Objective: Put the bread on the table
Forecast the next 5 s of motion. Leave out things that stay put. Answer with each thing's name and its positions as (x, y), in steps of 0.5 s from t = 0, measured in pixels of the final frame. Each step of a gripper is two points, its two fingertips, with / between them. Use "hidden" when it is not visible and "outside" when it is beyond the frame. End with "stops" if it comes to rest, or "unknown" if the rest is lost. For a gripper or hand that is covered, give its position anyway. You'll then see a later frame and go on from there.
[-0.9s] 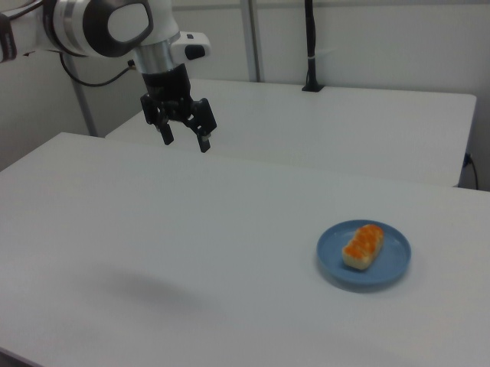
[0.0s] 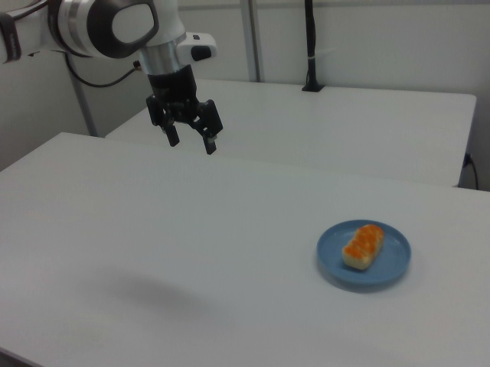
orange-topped bread roll: (364, 246) (364, 246) (364, 246) (364, 246) (364, 240) (365, 233) (336, 223) (271, 208) (222, 199) (220, 212) (220, 219)
gripper: (212, 152)/(178, 145) (267, 161)/(230, 158) (348, 206)/(312, 201) (367, 245)/(337, 230) (369, 262)/(342, 243) (363, 257)/(354, 251) (337, 211)/(328, 206) (249, 185)/(239, 182) (223, 209)/(213, 207) (230, 221)/(213, 216) (233, 210)/(206, 202)

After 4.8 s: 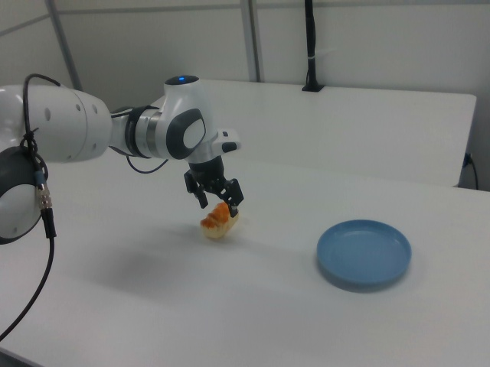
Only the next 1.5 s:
gripper: (234, 216)/(207, 208) (227, 182)/(200, 175) (219, 151)/(191, 143) (205, 150)/(171, 146)

